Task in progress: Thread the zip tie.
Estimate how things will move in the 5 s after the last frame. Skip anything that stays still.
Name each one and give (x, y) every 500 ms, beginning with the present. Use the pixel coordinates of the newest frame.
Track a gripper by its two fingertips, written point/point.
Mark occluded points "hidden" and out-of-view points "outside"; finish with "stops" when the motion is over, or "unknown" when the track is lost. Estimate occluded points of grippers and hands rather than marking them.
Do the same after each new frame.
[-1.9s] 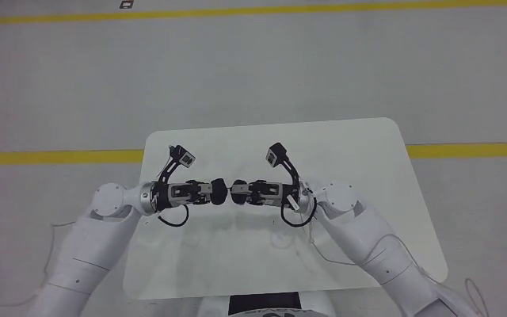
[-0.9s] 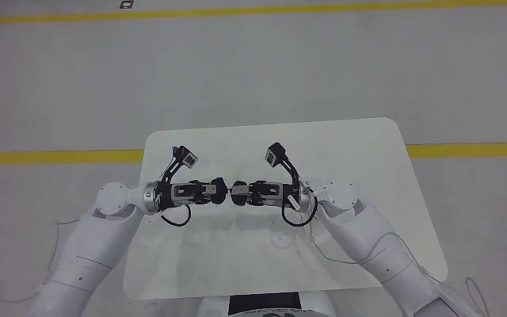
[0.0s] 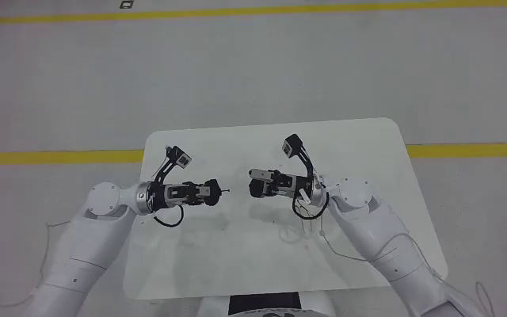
black zip tie: (212, 192) (197, 190) (195, 189) (204, 184) stops
robot's left gripper: (220, 192)/(220, 192) (205, 190)/(205, 190) (202, 189)/(202, 189) (213, 184)/(213, 184) stops
robot's right gripper: (251, 173)/(250, 188) (252, 173)/(259, 182) (257, 197)/(285, 188) (271, 210)/(307, 190) (284, 210)/(321, 189) (285, 211)/(322, 191) (285, 214)/(321, 195) (284, 215)/(321, 198) (288, 216)/(324, 203) (287, 217)/(323, 203) (293, 218)/(313, 210)

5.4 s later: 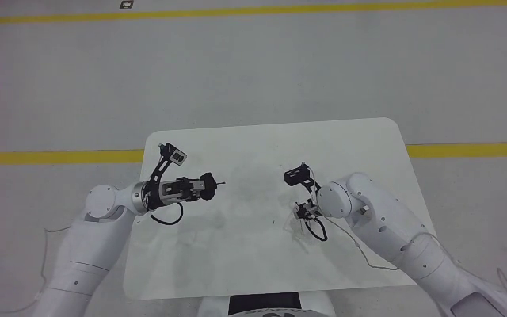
black zip tie: (300, 220) (300, 220) (300, 220) (299, 220) (299, 218) (299, 217) (299, 216) (299, 215) (299, 213) (300, 208) (301, 196)
robot's right gripper: (293, 218)/(312, 209) (292, 226)/(306, 218) (289, 227)/(301, 221) (292, 222)/(300, 218) (295, 220)/(300, 218) (297, 219)/(298, 219) (300, 218)/(301, 218) (295, 221)/(304, 217) (300, 216)/(300, 216) (302, 208)/(303, 208) (302, 202)/(303, 202)

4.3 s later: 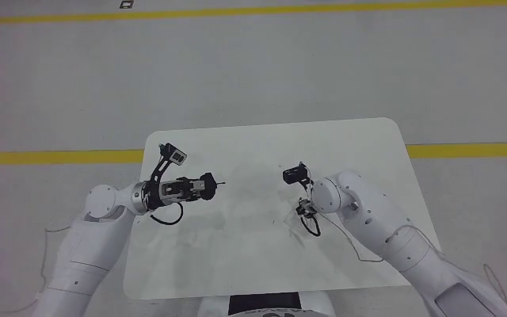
black zip tie: (208, 185) (208, 185) (208, 185) (208, 185) (208, 184) (214, 172) (221, 170) (221, 170) (222, 170) (225, 170) (234, 171)
black zip tie: (299, 212) (300, 201) (301, 189) (294, 173) (299, 159) (298, 154) (295, 154) (294, 154) (285, 155) (277, 156) (272, 158)
robot's left gripper: (216, 185)/(215, 185) (216, 185)/(215, 185) (216, 185)/(215, 185) (216, 185)/(215, 185) (216, 184)/(216, 184) (223, 169)/(223, 169) (229, 170)/(229, 170) (229, 170)/(229, 170) (229, 170)/(229, 170) (233, 171)/(233, 170) (245, 172)/(245, 171)
robot's right gripper: (301, 213)/(301, 213) (302, 202)/(303, 202) (299, 191)/(300, 191) (292, 174)/(292, 174) (296, 160)/(297, 160) (294, 155)/(295, 155) (293, 155)/(293, 155) (292, 155)/(292, 155) (277, 158)/(277, 158) (273, 158)/(273, 158) (267, 161)/(268, 161)

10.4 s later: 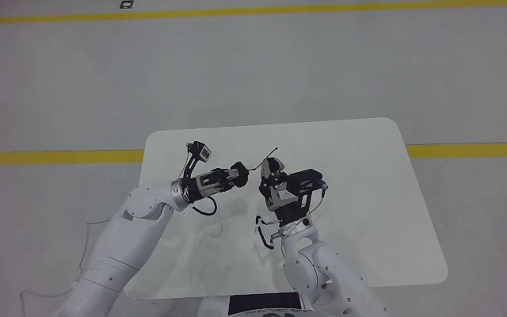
black zip tie: (239, 172) (239, 172) (239, 172) (239, 172) (240, 173) (241, 172) (241, 172) (238, 168) (232, 161) (226, 153) (223, 150)
black zip tie: (265, 158) (263, 159) (262, 160) (263, 161) (261, 164) (262, 162) (261, 164) (256, 159) (249, 149) (242, 138) (237, 134)
robot's left gripper: (247, 172)/(247, 172) (247, 172)/(247, 172) (247, 172)/(247, 172) (247, 172)/(247, 172) (249, 172)/(249, 172) (249, 171)/(249, 171) (250, 171)/(250, 171) (250, 172)/(250, 172) (244, 166)/(244, 166) (239, 159)/(239, 159) (222, 149)/(222, 149)
robot's right gripper: (264, 160)/(264, 160) (261, 161)/(262, 161) (261, 162)/(261, 162) (261, 162)/(262, 162) (260, 165)/(260, 165) (261, 164)/(262, 164) (259, 167)/(260, 167) (257, 170)/(257, 170) (251, 166)/(282, 159) (243, 173)/(293, 154) (238, 180)/(289, 146)

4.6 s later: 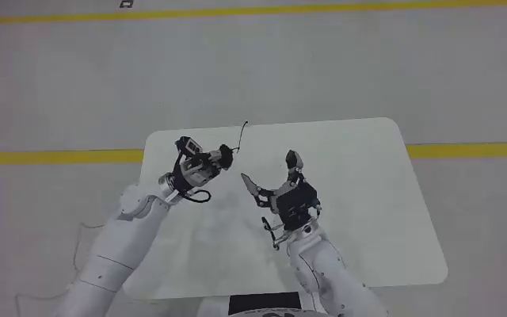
black zip tie: (241, 136) (236, 134) (232, 131) (230, 129) (234, 131) (231, 131) stops
robot's right gripper: (239, 179)/(293, 152) (238, 180)/(289, 147) (232, 177)/(280, 142) (232, 174)/(280, 140) (233, 168)/(283, 134) (237, 160)/(270, 136) (232, 162)/(256, 143) (230, 158)/(251, 142) (233, 152)/(247, 142) (230, 152)/(243, 142) (232, 148)/(236, 144)

